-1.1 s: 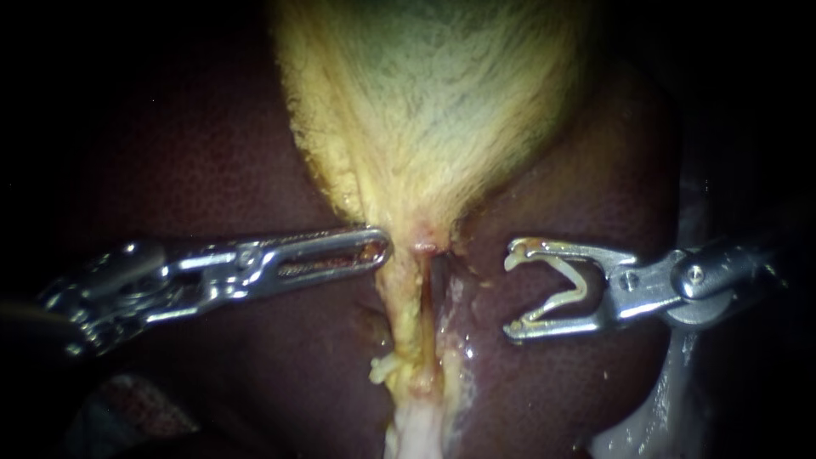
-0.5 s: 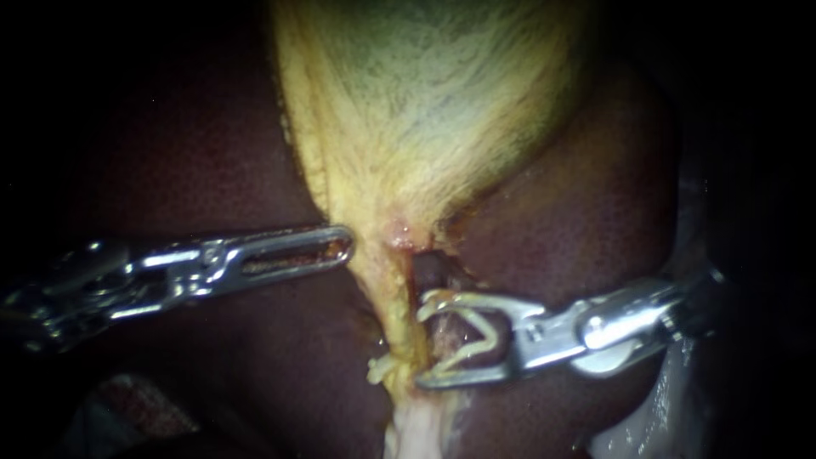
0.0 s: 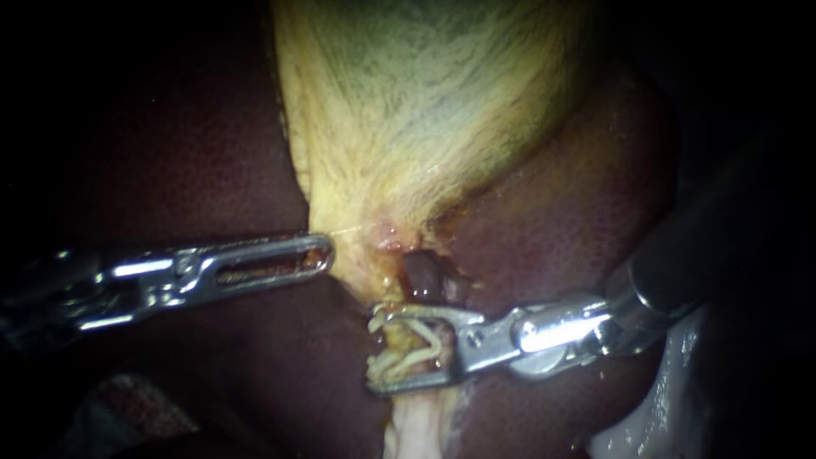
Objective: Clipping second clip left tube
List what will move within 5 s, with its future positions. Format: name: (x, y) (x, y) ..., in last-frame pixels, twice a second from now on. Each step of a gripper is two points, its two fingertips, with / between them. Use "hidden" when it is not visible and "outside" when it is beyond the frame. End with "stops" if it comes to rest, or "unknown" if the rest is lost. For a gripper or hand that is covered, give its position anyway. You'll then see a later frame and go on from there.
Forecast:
white polymer clip: (408, 348) (432, 331) (448, 329) (479, 328) (470, 341) (418, 356) (414, 352) (410, 348) (406, 346) (402, 347) (399, 348)
left gripper: (331, 250)/(329, 258) (342, 263)/(340, 271) (351, 262)/(348, 271) (356, 256)/(353, 265) (353, 251)/(351, 258) (353, 250)/(351, 258) (355, 257)/(353, 264) (357, 264)/(355, 271) (359, 266)/(357, 274) (362, 262)/(359, 270) (363, 260)/(361, 268)
right gripper: (375, 310)/(371, 388) (402, 295)/(393, 367) (419, 293)/(409, 365) (450, 289)/(440, 365) (439, 303)/(430, 383) (388, 319)/(379, 397) (387, 316)/(375, 390) (387, 313)/(372, 384) (382, 316)/(368, 375) (372, 329)/(364, 363) (366, 337)/(361, 356)

